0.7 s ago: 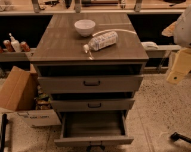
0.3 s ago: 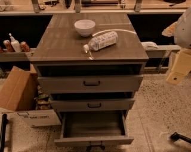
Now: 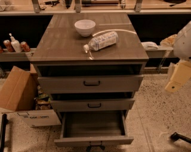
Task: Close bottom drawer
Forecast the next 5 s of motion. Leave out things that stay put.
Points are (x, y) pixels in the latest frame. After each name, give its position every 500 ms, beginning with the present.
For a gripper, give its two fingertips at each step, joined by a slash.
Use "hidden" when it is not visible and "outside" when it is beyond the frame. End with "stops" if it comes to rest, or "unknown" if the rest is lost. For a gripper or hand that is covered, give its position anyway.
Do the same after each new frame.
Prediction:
robot gripper with yellow fingers: (161, 44)/(165, 93) (157, 59)/(160, 105) (150, 67)/(154, 111) (143, 72)/(148, 115) (135, 78)/(141, 119) (129, 85)/(136, 124) (124, 92)/(130, 129) (117, 107)/(123, 143) (112, 120)/(117, 150) (107, 130)/(113, 151) (107, 134)/(109, 151)

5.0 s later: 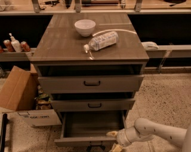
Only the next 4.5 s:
gray bottom drawer with black handle: (94, 129) (94, 129) (94, 129) (94, 129) (94, 127) (94, 125) (94, 124) (93, 122) (93, 119) (93, 117)
robot gripper with yellow fingers: (107, 134)/(109, 151) (108, 143)/(108, 148) (108, 146)/(108, 148) (108, 146)/(108, 148) (108, 143)/(108, 145) (108, 140)/(108, 141) (108, 137)/(109, 139) (108, 134)/(108, 135) (107, 129)/(108, 130) (107, 126)/(108, 128)

